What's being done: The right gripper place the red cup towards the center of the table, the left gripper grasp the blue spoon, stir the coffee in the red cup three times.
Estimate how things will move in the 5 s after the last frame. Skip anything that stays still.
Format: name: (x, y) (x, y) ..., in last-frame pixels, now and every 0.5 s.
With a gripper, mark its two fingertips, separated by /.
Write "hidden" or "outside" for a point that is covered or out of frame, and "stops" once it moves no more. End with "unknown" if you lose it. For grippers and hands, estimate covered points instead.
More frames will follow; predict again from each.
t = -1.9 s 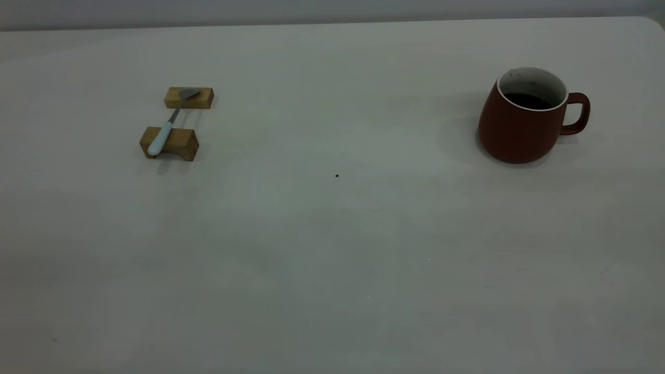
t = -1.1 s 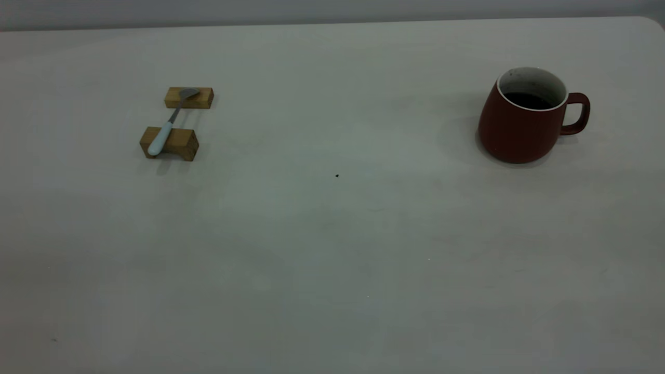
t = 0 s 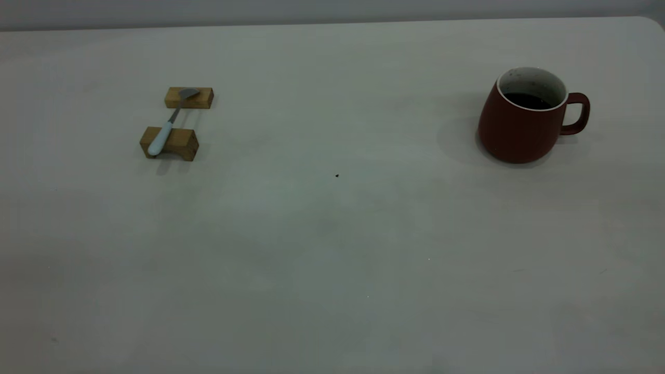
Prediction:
red cup: (527, 115) (527, 115) (527, 115) (527, 115) (527, 115) (524, 115) (507, 113) (491, 112) (471, 112) (435, 124) (408, 132)
robot's right gripper: outside outside (594, 73)/(623, 37) (588, 101)/(603, 61) (576, 121)/(585, 82) (571, 128)/(577, 94) (554, 124)/(560, 99) (531, 124)/(536, 106) (513, 124)/(517, 114) (477, 133)/(480, 123) (430, 146)/(434, 136)

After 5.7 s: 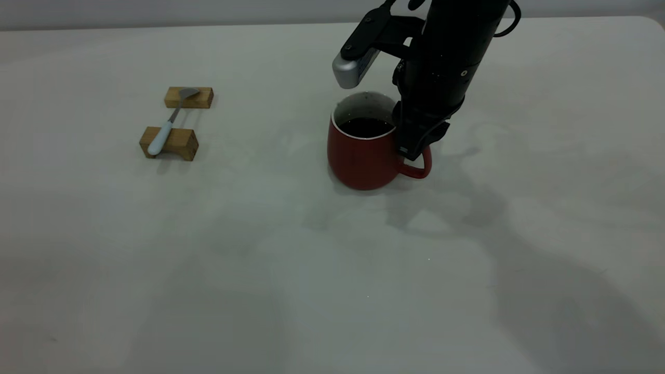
robot's left gripper: outside outside outside outside outside outside outside outside outside outside outside/(18, 24)
robot's right gripper: (405, 153)/(412, 138) (394, 115)/(419, 77) outside outside outside outside outside outside outside outside outside

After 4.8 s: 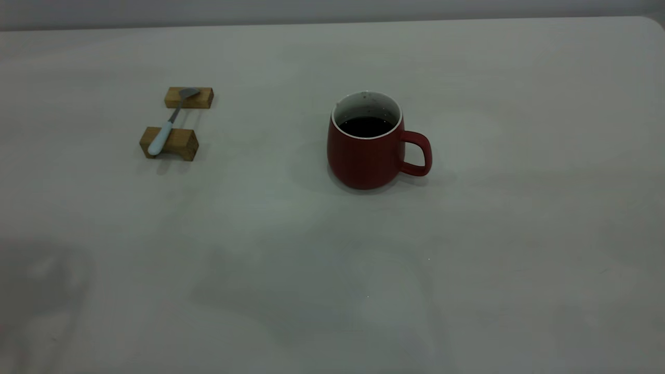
blue-handled spoon: (171, 122) (171, 122) (171, 122) (171, 122) (171, 115) (220, 59) (311, 34) (372, 55) (369, 83) (365, 90) (361, 97)
robot's left gripper: outside (61, 75)/(119, 77) (114, 124)/(162, 125) (144, 143)/(181, 143) (157, 143)/(169, 143) (208, 47)/(221, 38) outside (387, 17)/(387, 8) (393, 48)/(391, 40) (380, 57)/(380, 48) (377, 74)/(378, 65)

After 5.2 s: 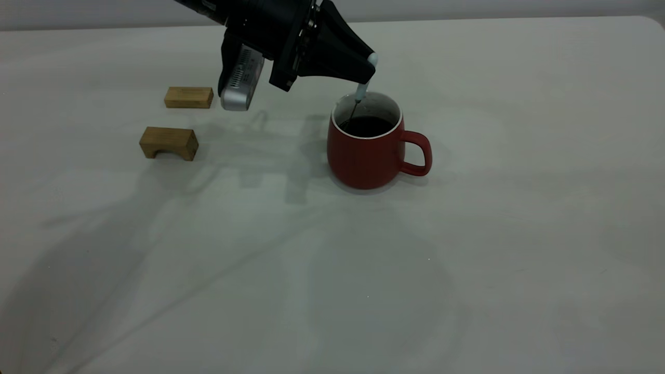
blue-handled spoon: (359, 100) (359, 106) (373, 100) (364, 112) (372, 113) (386, 115) (389, 121) stops
robot's left gripper: (373, 75)/(375, 65) (368, 80)/(370, 71) (377, 74)/(380, 65) (372, 92)/(375, 82) (373, 105)/(379, 85) (288, 81)/(322, 53) outside outside outside outside outside

